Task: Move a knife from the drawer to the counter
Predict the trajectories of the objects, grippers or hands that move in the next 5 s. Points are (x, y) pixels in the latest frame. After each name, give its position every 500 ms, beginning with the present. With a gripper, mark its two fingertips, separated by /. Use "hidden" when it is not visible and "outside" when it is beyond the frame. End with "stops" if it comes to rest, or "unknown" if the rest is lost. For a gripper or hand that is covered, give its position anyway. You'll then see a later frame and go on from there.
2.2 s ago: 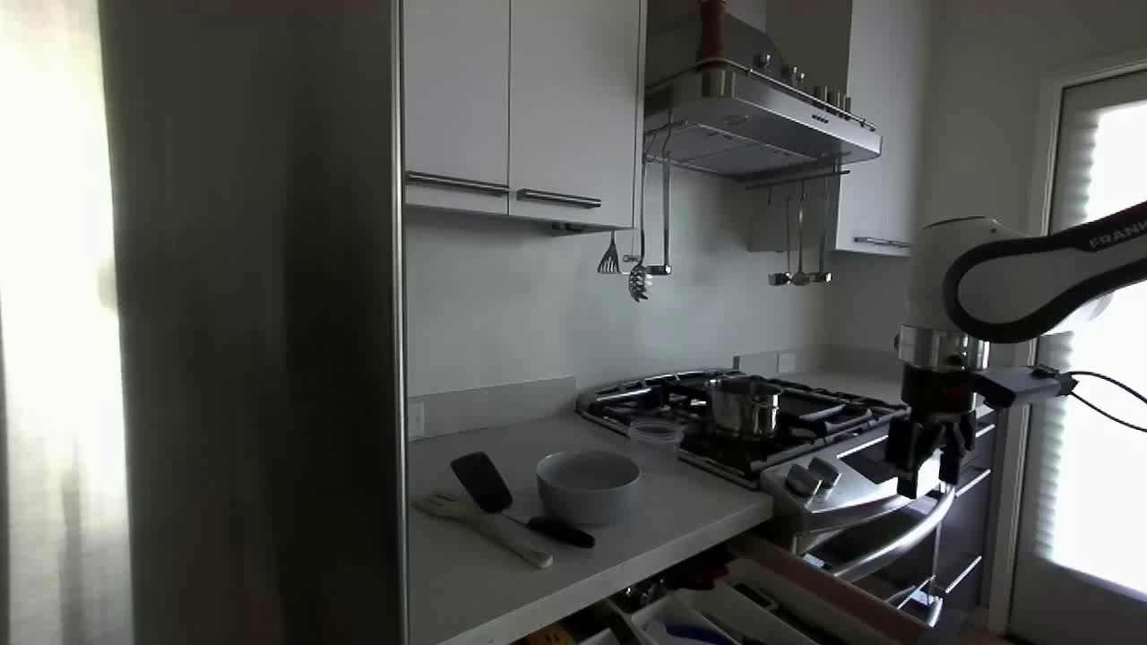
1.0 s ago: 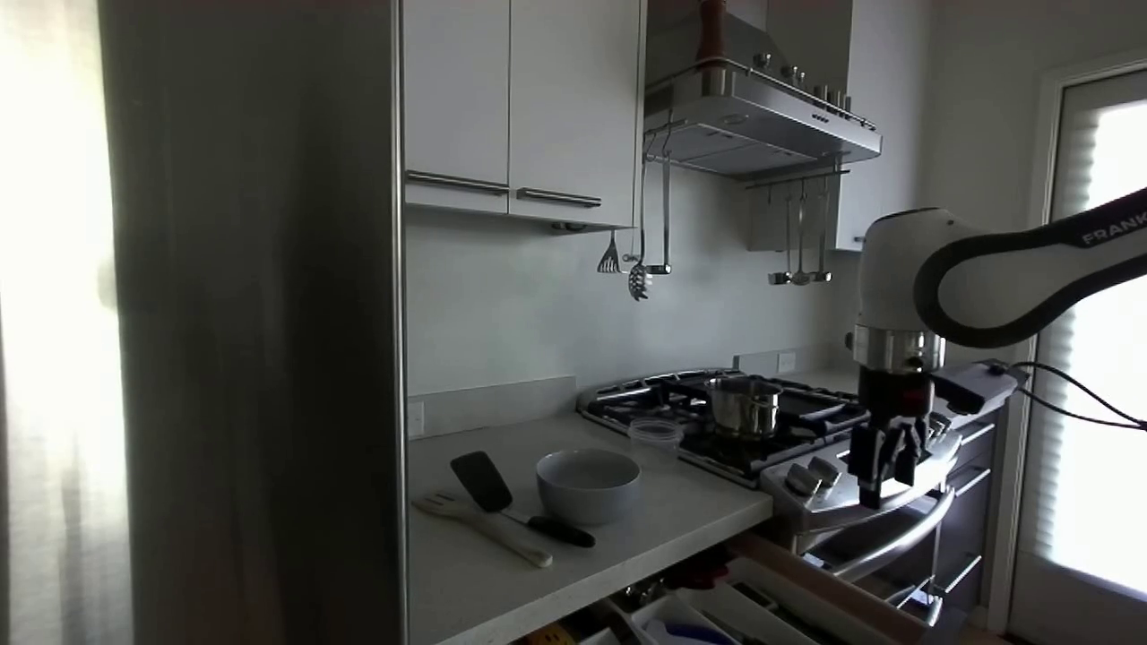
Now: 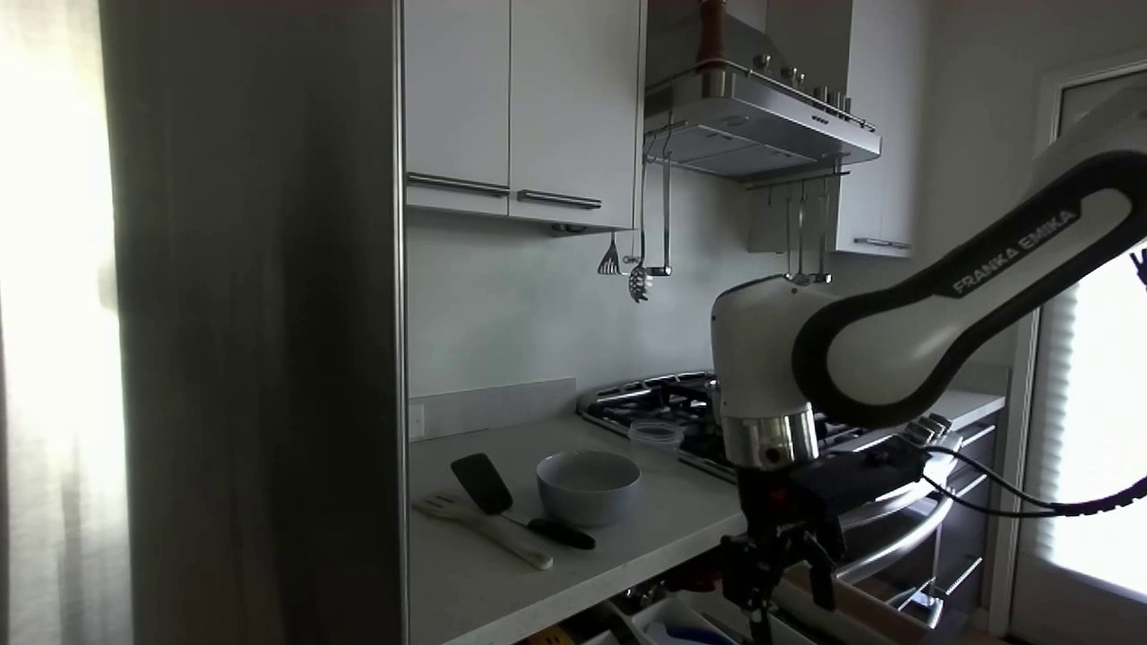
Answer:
gripper: (822, 603)/(766, 636) outside outside outside outside outside outside outside outside outside outside

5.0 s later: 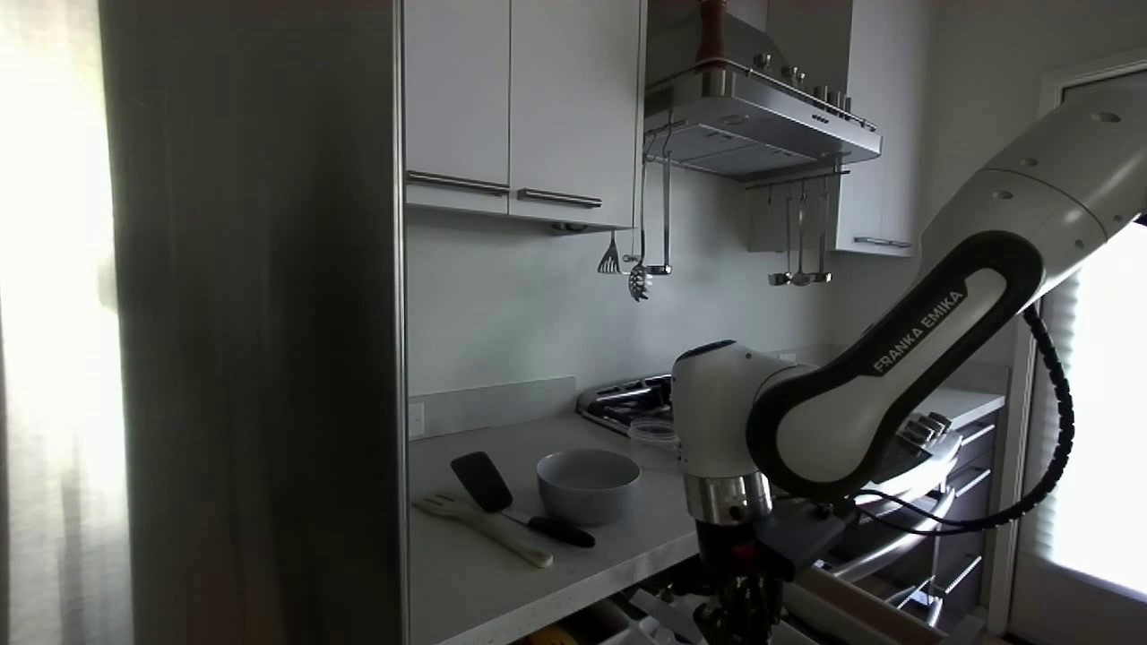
black-handled knife: hidden hidden (735, 602) (723, 585) (714, 506) (738, 458) (750, 444) (746, 447) (726, 457) (695, 467) (683, 477)
gripper: outside outside (759, 612)/(757, 627) (748, 595)/(745, 609) (716, 514)/(706, 521) (732, 451)/(721, 455) (757, 443)/(746, 448) (754, 443)/(744, 448) (736, 457)/(727, 463) (698, 466)/(689, 472) (688, 482)/(679, 488)

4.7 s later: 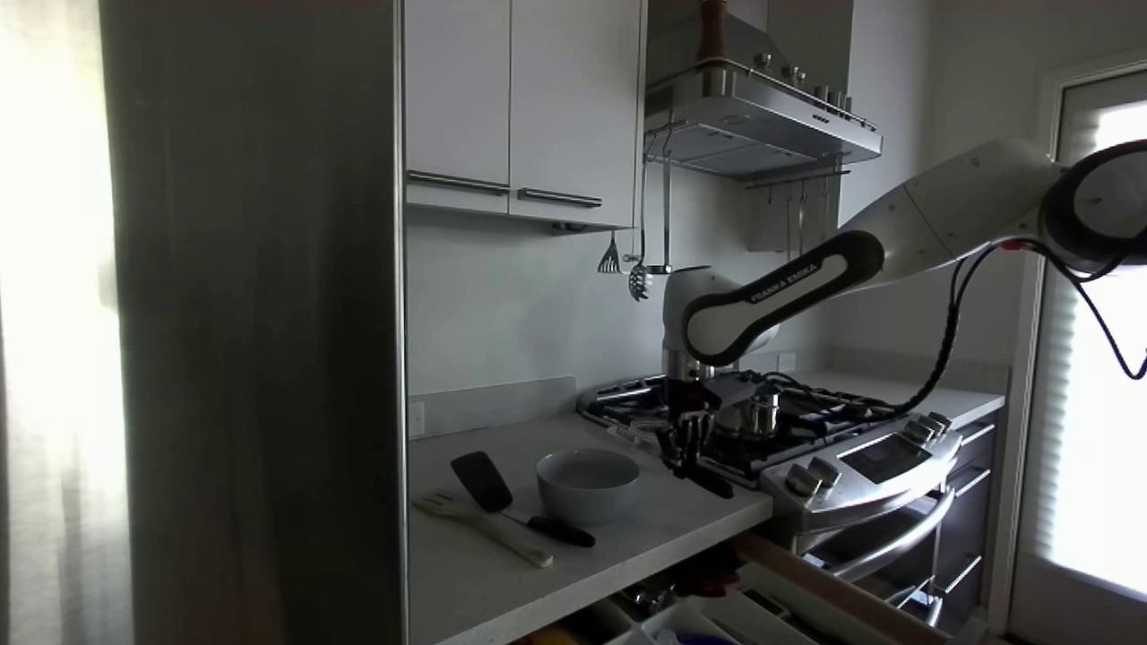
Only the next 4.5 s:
gripper: (690, 472)/(681, 477) (689, 485)/(680, 491) (688, 487)/(679, 493) (687, 489)/(678, 496) (687, 489)/(678, 496) (688, 488)/(677, 496) (688, 485)/(675, 495) (697, 443)/(669, 461) (719, 391)/(687, 402) (749, 364)/(717, 373)

